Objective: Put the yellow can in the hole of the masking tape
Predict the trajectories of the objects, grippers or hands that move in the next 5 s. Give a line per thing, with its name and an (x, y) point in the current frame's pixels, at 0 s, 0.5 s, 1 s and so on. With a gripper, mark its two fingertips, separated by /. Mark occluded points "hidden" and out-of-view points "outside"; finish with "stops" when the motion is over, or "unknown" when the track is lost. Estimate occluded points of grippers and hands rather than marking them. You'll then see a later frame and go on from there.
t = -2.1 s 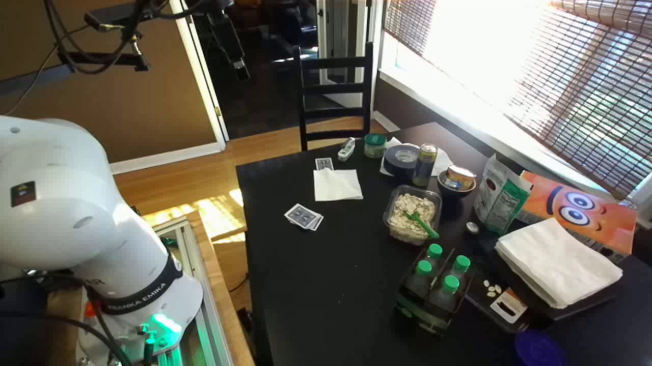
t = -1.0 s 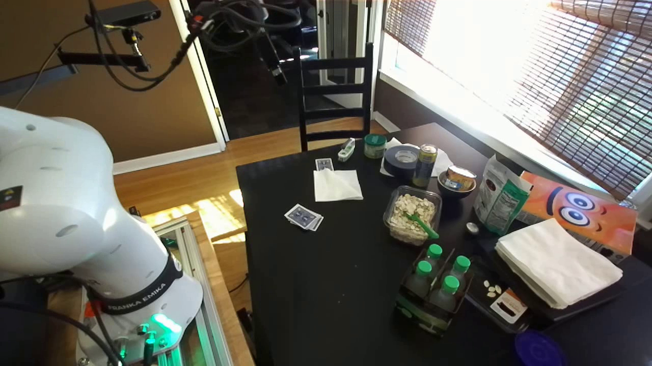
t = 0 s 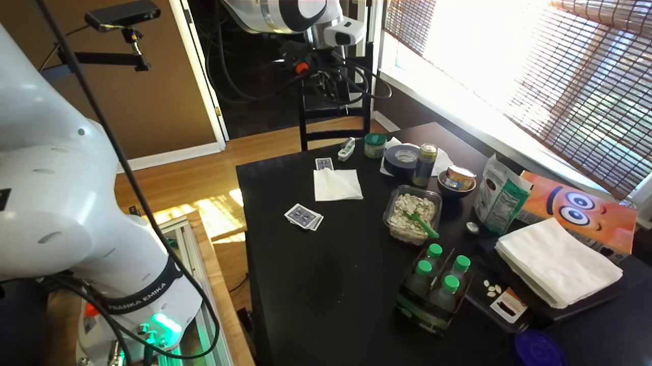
gripper: (344, 115)/(332, 101) (344, 115)/(333, 101) (371, 125)/(355, 113) (408, 144)/(390, 134) (438, 152)/(419, 142) (435, 154)/(417, 143) (432, 159)/(418, 150) (430, 159)/(418, 148) (428, 159)/(418, 148) (436, 158)/(425, 147) (437, 157)/(429, 149)

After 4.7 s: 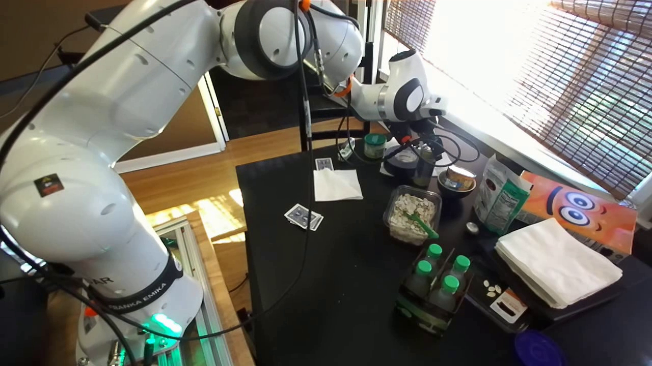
yellow can: (425, 167) (425, 167) (424, 149) (424, 130) (414, 131) (403, 134) (400, 136) (401, 138) (404, 141) (406, 147) (406, 151)
gripper: (438, 158)/(428, 147) (437, 157)/(429, 149) (446, 146)/(437, 137) (436, 121)/(426, 113) (420, 120)/(409, 113) (412, 125)/(401, 118) (411, 123)/(401, 116) (408, 128)/(398, 121) (413, 127)/(404, 120) (410, 133)/(403, 126) (413, 134)/(403, 125)

